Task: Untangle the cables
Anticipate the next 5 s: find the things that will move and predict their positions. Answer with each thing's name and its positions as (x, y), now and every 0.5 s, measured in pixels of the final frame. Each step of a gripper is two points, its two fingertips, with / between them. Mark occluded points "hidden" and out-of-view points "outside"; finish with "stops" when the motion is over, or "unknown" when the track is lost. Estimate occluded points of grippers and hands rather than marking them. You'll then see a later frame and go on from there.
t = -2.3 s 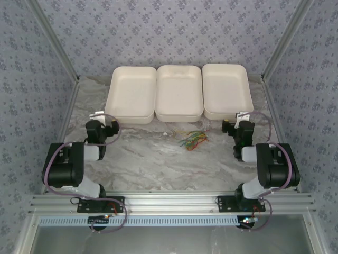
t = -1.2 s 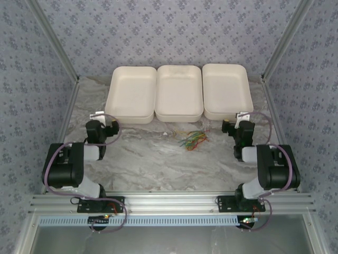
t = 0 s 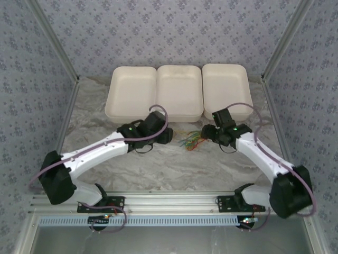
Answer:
short red cable: (198, 139) (197, 139) (186, 141) (181, 143) (179, 145) (179, 145) (180, 143) (172, 142) (175, 137) (179, 133) (188, 126)
long red cable: (196, 142) (195, 142) (188, 144) (184, 147) (182, 149) (180, 149) (178, 147) (170, 145) (173, 140) (176, 138) (185, 133)
green cable: (192, 139) (191, 140) (183, 144) (180, 148) (178, 151) (178, 150) (178, 148) (171, 145) (173, 140) (176, 138) (187, 134)
yellow cable: (191, 139) (190, 140) (183, 142) (177, 149) (174, 153) (173, 151) (173, 149) (166, 146) (169, 142) (173, 139) (184, 136)
robot's left gripper: (158, 131)/(169, 133) (162, 148)/(172, 149) (164, 149)/(176, 150) (155, 146)/(166, 140) (160, 147)/(173, 149) (167, 146)/(174, 148) (168, 140)/(168, 141) (161, 137)/(161, 137) (161, 138)/(162, 138) (169, 135)/(169, 136) (177, 136)/(177, 136)
robot's right gripper: (205, 133)/(218, 138) (195, 134)/(206, 141) (188, 134)/(189, 134) (179, 144)/(180, 144) (174, 144)/(174, 143) (175, 146)/(176, 145) (174, 141)/(174, 141) (172, 138)/(177, 134) (186, 142)/(198, 148) (190, 129)/(187, 145) (199, 120)/(199, 122)

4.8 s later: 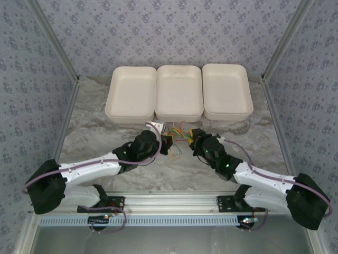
short red cable: (181, 132) (196, 120) (203, 126) (201, 126) (194, 129) (190, 132) (180, 131) (169, 133) (159, 134) (167, 143) (170, 148)
long red cable: (177, 138) (195, 128) (205, 132) (200, 134) (192, 138) (189, 141) (191, 141) (198, 142) (206, 142) stops
green cable: (178, 138) (196, 129) (209, 131) (206, 130) (198, 134) (194, 137) (196, 136) (202, 140) (209, 143) stops
yellow cable: (175, 140) (194, 131) (205, 134) (201, 136) (195, 141) (192, 144) (193, 144) (197, 146) (202, 149) stops
robot's left gripper: (172, 137)/(172, 137) (186, 134)/(187, 134) (190, 144)/(191, 145) (161, 133)/(174, 137) (178, 129)/(189, 128) (177, 125)/(177, 125) (162, 129)/(162, 129) (124, 125)/(124, 125) (143, 130)/(143, 130) (158, 139)/(158, 139) (165, 142)/(165, 142)
robot's right gripper: (191, 130)/(190, 134) (208, 110)/(209, 111) (208, 115)/(210, 116) (206, 113)/(208, 113) (199, 117)/(200, 117) (199, 121)/(200, 121) (202, 120)/(203, 121) (221, 122)/(223, 123) (215, 126)/(221, 131) (196, 121)/(206, 125) (174, 142)/(183, 141)

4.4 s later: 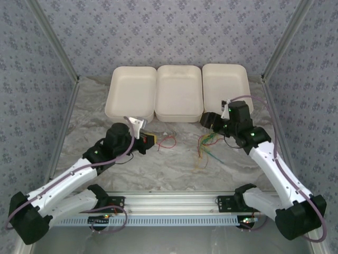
short red cable: (166, 142) (170, 147) (173, 153) (174, 154) (174, 154) (179, 145) (190, 123) (192, 113) (181, 113) (172, 123) (170, 128)
robot's left gripper: (156, 137)/(156, 137) (164, 141)/(164, 141) (167, 144)/(167, 144) (167, 144)/(167, 145) (166, 145)/(167, 145) (164, 142)/(164, 142) (178, 142)/(178, 142) (183, 141)/(185, 138) (148, 113)/(150, 103) (166, 120)/(171, 113) (166, 119)/(169, 114)
robot's right gripper: (202, 119)/(212, 123) (176, 139)/(185, 139) (172, 147)/(178, 146) (171, 148)/(176, 147) (173, 151)/(176, 151) (183, 136)/(183, 136) (197, 111)/(197, 111) (196, 100)/(196, 100) (187, 107)/(188, 107) (176, 120)/(176, 119) (172, 127)/(173, 126)

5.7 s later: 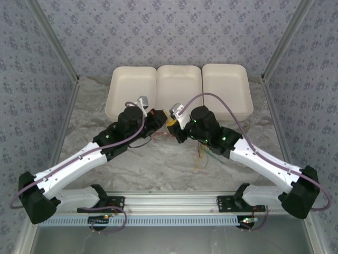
short red cable: (166, 130) (167, 129) (169, 129) (186, 117) (217, 101) (226, 106) stops
long red cable: (207, 142) (207, 142) (207, 142) (207, 142) (207, 142) (207, 142) (208, 142) (209, 141) (195, 134) (181, 133) (177, 132)
green cable: (210, 144) (210, 144) (210, 144) (210, 144) (210, 144) (210, 144) (211, 144) (212, 145) (196, 134) (183, 131) (180, 131)
yellow cable: (203, 149) (203, 149) (203, 149) (203, 149) (203, 149) (203, 149) (204, 150) (206, 151) (195, 139) (182, 135) (180, 135)
robot's left gripper: (167, 115)/(167, 114) (168, 114)/(168, 113) (168, 110)/(168, 110) (160, 105)/(173, 100) (155, 136)/(171, 134) (165, 145)/(179, 145) (179, 156)/(188, 157) (178, 155)/(187, 156) (164, 146)/(175, 145) (162, 120)/(170, 120) (167, 125)/(172, 125)
robot's right gripper: (167, 125)/(168, 124) (169, 129)/(172, 125) (172, 128)/(172, 127) (185, 116)/(186, 116) (225, 98)/(226, 98) (226, 102)/(236, 108) (214, 130)/(223, 136) (211, 131)/(211, 131) (194, 117)/(194, 117) (176, 119)/(176, 119) (172, 126)/(172, 125)

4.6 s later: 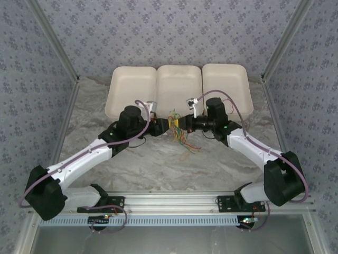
long red cable: (179, 133) (176, 132) (172, 130) (157, 124) (157, 125) (157, 126) (157, 127) (160, 131) (169, 129) (182, 123) (185, 123)
green cable: (180, 131) (180, 131) (181, 130) (196, 131) (209, 140) (206, 140) (204, 141) stops
yellow cable: (179, 134) (180, 135) (181, 134) (196, 134) (208, 142) (206, 145) (205, 147) stops
robot's left gripper: (164, 122)/(170, 122) (168, 125)/(170, 125) (157, 121)/(158, 121) (143, 117)/(143, 117) (142, 118)/(142, 118) (143, 120)/(143, 120) (145, 122)/(146, 122) (150, 127)/(151, 127) (160, 136)/(160, 136) (183, 132)/(183, 132) (188, 132)/(188, 132)
robot's right gripper: (175, 122)/(175, 122) (172, 126)/(172, 125) (178, 121)/(178, 120) (191, 119)/(191, 119) (203, 123)/(207, 124) (192, 117)/(200, 122) (164, 124)/(166, 135) (167, 119)/(167, 128) (176, 115)/(176, 115) (177, 95)/(177, 95) (173, 97)/(175, 98)

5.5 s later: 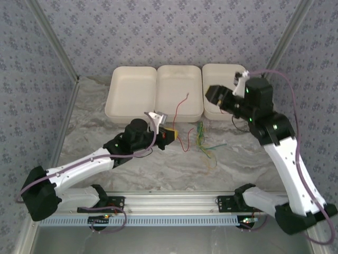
long red cable: (182, 128) (176, 118) (174, 114) (162, 113) (166, 106) (170, 99) (176, 100) (186, 101) (206, 98) (227, 95) (227, 101)
robot's left gripper: (177, 132)/(177, 132) (172, 125)/(172, 125) (169, 123)/(169, 123) (162, 120)/(162, 120) (162, 108)/(162, 108) (169, 109)/(169, 109) (176, 114)/(176, 114) (173, 111)/(176, 112) (160, 115)/(170, 117) (166, 143)/(178, 147) (169, 147)/(180, 151)
robot's right gripper: (207, 90)/(217, 95) (188, 125)/(198, 129) (185, 123)/(185, 123) (193, 132)/(193, 133) (196, 131)/(197, 138) (196, 123)/(208, 116) (175, 128)/(181, 121) (181, 120)/(181, 119) (211, 97)/(212, 97) (218, 87)/(218, 87) (213, 98)/(219, 98)

